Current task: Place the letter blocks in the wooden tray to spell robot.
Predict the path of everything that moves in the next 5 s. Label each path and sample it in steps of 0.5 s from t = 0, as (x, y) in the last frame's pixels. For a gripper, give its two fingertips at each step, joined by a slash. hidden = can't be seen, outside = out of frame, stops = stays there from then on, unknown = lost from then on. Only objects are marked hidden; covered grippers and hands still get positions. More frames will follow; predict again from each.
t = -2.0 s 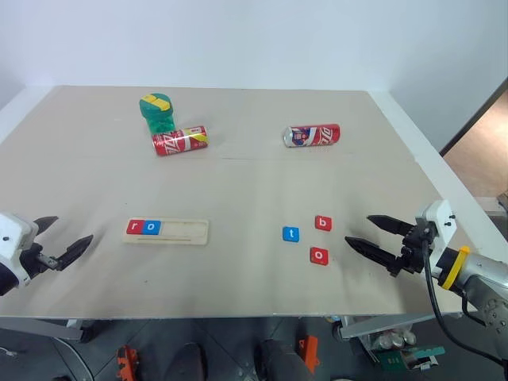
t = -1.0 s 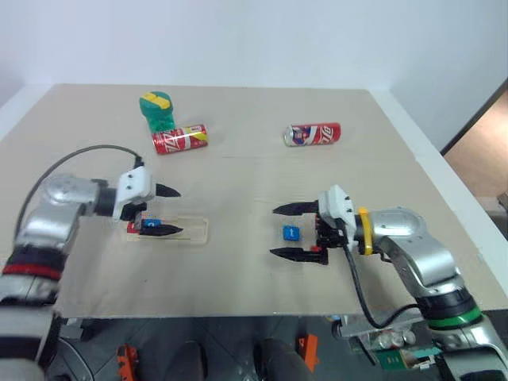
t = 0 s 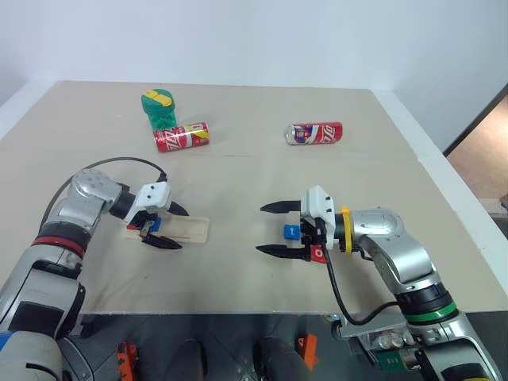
wooden tray: (167, 229) (168, 231) (208, 241) (237, 247) (237, 246) (237, 246) (237, 245) (237, 245) (233, 246) stops
red letter r block: (135, 223) (137, 225) (177, 236) (206, 244) (206, 244) (206, 244) (206, 244) (206, 244) (202, 245) stops
blue letter o block: (152, 224) (155, 226) (193, 237) (221, 244) (222, 243) (222, 242) (222, 242) (222, 242) (217, 243) stops
red letter b block: hidden hidden hidden hidden hidden (325, 221) (326, 220) (326, 220) (265, 214) (245, 228) (229, 240)
left gripper: (190, 216)/(183, 247) (191, 219)/(186, 246) (228, 227)/(227, 256) (255, 231)/(260, 260) (247, 231)/(252, 264) (237, 231)/(243, 269) (232, 234)/(241, 275) (234, 231)/(249, 271) (201, 230)/(225, 261) (196, 230)/(222, 258) (193, 229)/(220, 256)
right gripper: (260, 209)/(256, 248) (260, 208)/(256, 245) (267, 207)/(261, 243) (274, 206)/(268, 242) (293, 204)/(284, 235) (317, 201)/(304, 227) (328, 205)/(316, 225) (325, 213)/(317, 225) (261, 205)/(259, 221) (241, 220)/(240, 237) (225, 232)/(225, 249)

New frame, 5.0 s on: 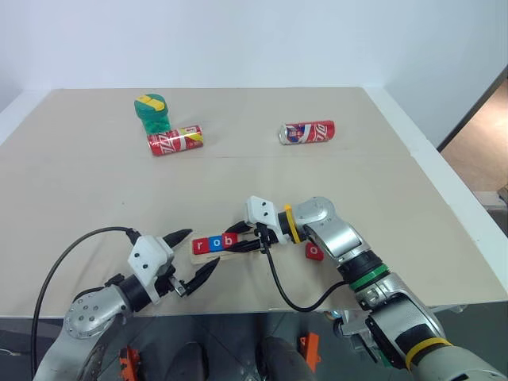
red letter b block: (229, 240) (230, 240) (231, 239) (231, 239) (231, 240) (232, 242) (232, 247) (238, 248) stops
red letter o block: (314, 252) (314, 252) (314, 252) (314, 252) (314, 253) (314, 253) hidden (323, 256) (322, 254) (319, 254) (262, 247)
left gripper: (193, 229)/(220, 256) (194, 231)/(222, 258) (196, 232)/(224, 259) (197, 232)/(224, 260) (197, 231)/(223, 257) (194, 232)/(221, 258) (192, 233)/(219, 259) (215, 248)/(234, 287) (219, 250)/(236, 291) (220, 250)/(237, 291) (207, 236)/(230, 269)
right gripper: (225, 232)/(225, 249) (225, 231)/(225, 251) (225, 229)/(225, 253) (225, 223)/(226, 251) (226, 210)/(224, 221) (228, 215)/(227, 217) (229, 227)/(228, 229) (290, 177)/(278, 204) (303, 214)/(294, 234) (314, 244)/(306, 257) (253, 237)/(248, 255)

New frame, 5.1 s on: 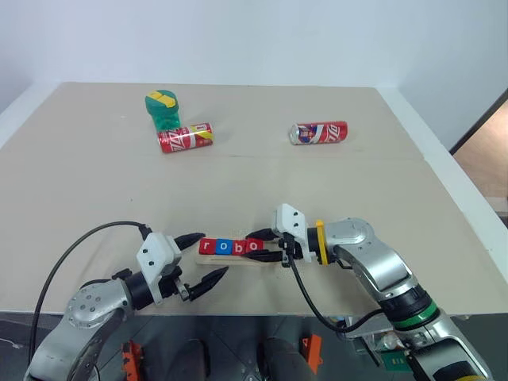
blue letter t block: hidden hidden hidden (292, 232) (290, 232) (291, 230) (289, 224) (270, 244) stops
left gripper: (206, 234)/(229, 266) (203, 239)/(228, 270) (204, 240)/(228, 271) (209, 246)/(231, 282) (222, 260)/(236, 304) (221, 256)/(238, 298) (211, 237)/(234, 273) (207, 238)/(232, 270) stops
right gripper: (245, 237)/(240, 255) (246, 238)/(243, 257) (245, 229)/(242, 249) (267, 193)/(255, 222) (302, 216)/(291, 243) (287, 219)/(281, 240) (288, 216)/(282, 230) (267, 235)/(265, 252) (263, 235)/(260, 252) (264, 232)/(260, 252) (274, 220)/(266, 243)

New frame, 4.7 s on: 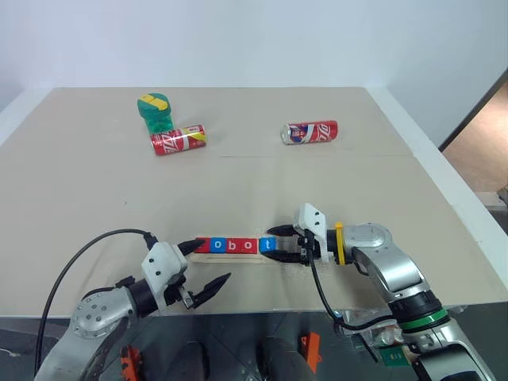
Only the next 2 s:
right gripper: (266, 231)/(260, 253) (282, 210)/(271, 234) (278, 222)/(271, 239) (275, 235)/(271, 243) (273, 243)/(271, 246)

